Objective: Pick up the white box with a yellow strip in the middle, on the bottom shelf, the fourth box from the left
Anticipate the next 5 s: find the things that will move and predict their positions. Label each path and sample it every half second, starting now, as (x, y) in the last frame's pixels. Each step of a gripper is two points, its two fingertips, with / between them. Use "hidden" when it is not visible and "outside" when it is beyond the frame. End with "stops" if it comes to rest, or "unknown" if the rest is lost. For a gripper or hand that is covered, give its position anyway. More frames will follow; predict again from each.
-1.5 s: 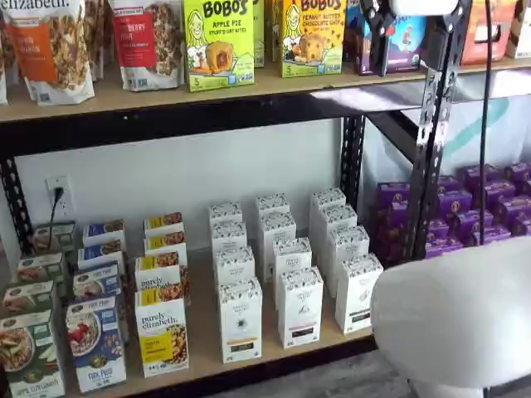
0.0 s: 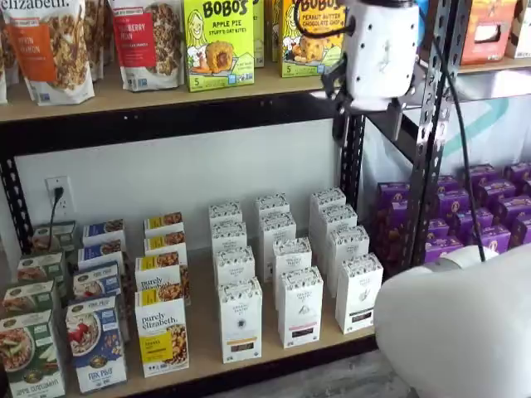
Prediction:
gripper: (342, 138)/(389, 134) (318, 171)/(363, 163) (294, 202)/(338, 195) (273, 240)/(315, 233) (251, 268)/(291, 260) (240, 277)/(279, 270) (234, 288)/(271, 281) (229, 297)/(266, 290) (224, 299)/(259, 293) (220, 301)/(254, 295) (217, 296)/(250, 290)

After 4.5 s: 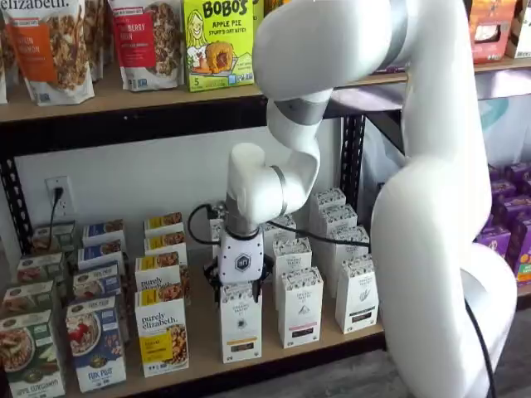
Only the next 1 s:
gripper: (220, 301)/(254, 295) (217, 296)/(250, 290) (223, 290)/(254, 284)

